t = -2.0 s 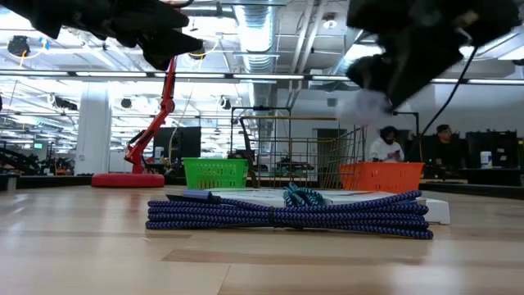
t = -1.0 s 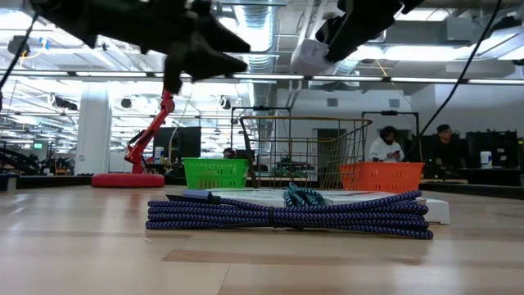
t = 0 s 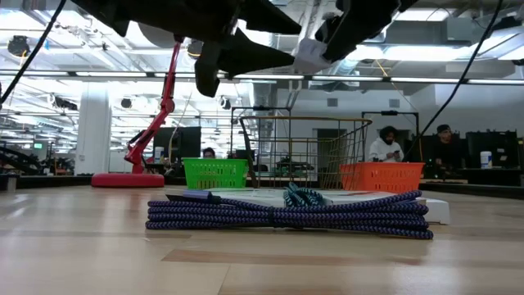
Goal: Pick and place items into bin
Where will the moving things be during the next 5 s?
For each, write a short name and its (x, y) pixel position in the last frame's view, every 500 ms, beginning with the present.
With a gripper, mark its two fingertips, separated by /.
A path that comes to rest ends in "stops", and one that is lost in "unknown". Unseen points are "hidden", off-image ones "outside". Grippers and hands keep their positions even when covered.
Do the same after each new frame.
white charger block: (313, 57) (308, 44) (304, 32) (300, 20) (277, 41) (253, 62) (232, 86) (217, 124) hidden hidden hidden
robot's left gripper: (302, 29)/(297, 57) (304, 22)/(299, 51) (306, 11)/(302, 40) (305, 12)/(303, 26) (298, 15)/(298, 27) (266, 52)/(268, 61) (230, 81)/(232, 89) (220, 126)/(219, 130) (221, 142)/(219, 147) (225, 138)/(222, 146) (219, 139)/(217, 147)
robot's right gripper: (327, 56)/(316, 67) (321, 43)/(309, 56) (311, 31)/(299, 44) (312, 23)/(298, 39) (317, 35)/(300, 52) (347, 91)/(334, 97) (362, 103)/(352, 109) (359, 103)/(350, 109) (358, 103)/(350, 109) (358, 103)/(350, 109) (360, 99)/(350, 106)

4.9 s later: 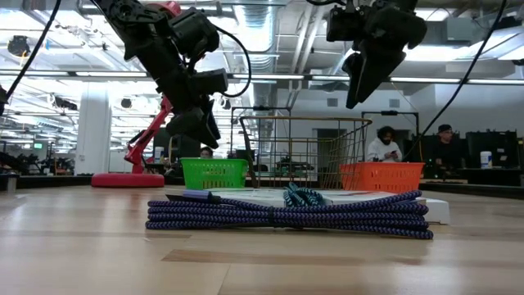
robot's left gripper: (222, 137)/(220, 146) (217, 146)/(212, 153) (232, 54)/(224, 46) outside outside outside outside outside (200, 2)/outside stops
robot's right gripper: (359, 102)/(349, 108) (366, 79)/(349, 91) (375, 58)/(352, 80) (400, 66)/(356, 101) (419, 198)/(373, 205) (407, 225)/(378, 223) (403, 205)/(396, 207) (357, 33)/(356, 38) (332, 10)/(333, 12) (318, 88)/(319, 88) (322, 127)/(325, 127)

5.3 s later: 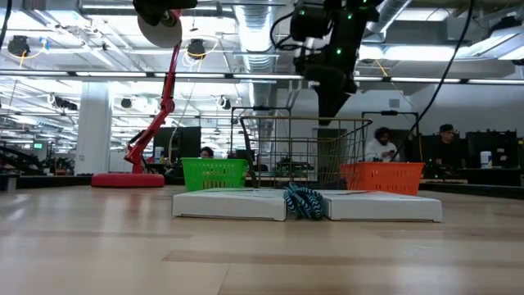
robot's left gripper: (198, 1)/outside outside outside (269, 33)/(264, 25) (294, 77)/(284, 81) (313, 108)/(305, 109) (315, 141)/(323, 136) (298, 152)/(312, 147) (295, 154)/(312, 147) (312, 139)/(331, 130) (308, 143)/(331, 134)
robot's right gripper: (322, 125)/(325, 124) (353, 59)/(352, 60) (384, 21)/(380, 26) (405, 34)/(400, 38) (416, 38)/(411, 42) (416, 38)/(411, 42) (416, 38)/(411, 42) (417, 38)/(412, 42) stops

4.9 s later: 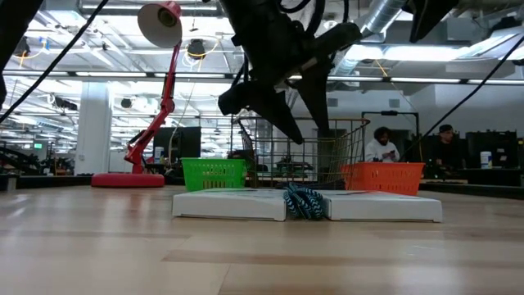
teal braided cable: (304, 202) (304, 202) (304, 202) (305, 202) (305, 202) (305, 204) (288, 203) (274, 180) (308, 96) (307, 93) (304, 128)
flat white box: (230, 203) (230, 203) (230, 203) (230, 203) (230, 203) (227, 203) (219, 202) (206, 199) stops
robot's left gripper: (306, 139)/(329, 130) (310, 175)/(335, 167) (311, 161)/(337, 154) (289, 156)/(313, 153) (283, 169)/(307, 166) (295, 192)/(320, 190) (304, 192)/(311, 192) (321, 172)/(322, 172) (331, 69)/(332, 69) (316, 45)/(318, 45) (306, 64)/(308, 64)
robot's right gripper: (418, 39)/(412, 43) (425, 41)/(418, 44) (431, 43)/(423, 46) stops

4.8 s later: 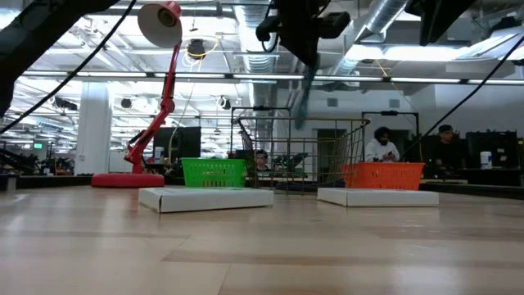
teal braided cable: (306, 92) (301, 183) stops
robot's left gripper: (310, 60)/(313, 60) (297, 69)/(299, 70) (278, 57)/(280, 58) outside outside outside outside outside (159, 82)/(157, 78) (170, 141)/(169, 138) (195, 187)/(193, 186)
robot's right gripper: (431, 43)/(423, 46) (430, 42)/(424, 46) (450, 70)/(443, 74) (414, 82)/(408, 88) (393, 92)/(390, 96) (406, 74)/(400, 81) (433, 51)/(422, 60) (426, 54)/(417, 63) (367, 105)/(364, 109) (322, 128)/(323, 129) (287, 162)/(290, 160)

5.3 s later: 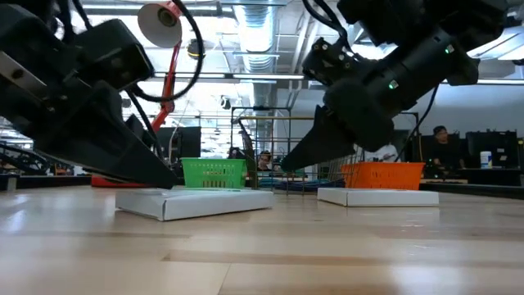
robot's left gripper: (183, 178)/(180, 176) (187, 154)/(186, 150) (162, 183)/(162, 180) (152, 201)/(152, 198) (163, 191)/(162, 190) (166, 174)/(165, 174) (151, 161)/(150, 160) (156, 177)/(152, 180) (166, 173)/(162, 176) (155, 184)/(155, 184) (158, 187)/(158, 187)
robot's right gripper: (283, 167)/(285, 165) (275, 153)/(274, 153) (273, 136)/(265, 140) (270, 146)/(266, 147) (269, 146)/(266, 147) (270, 160)/(267, 161) (273, 161)/(267, 167) stops

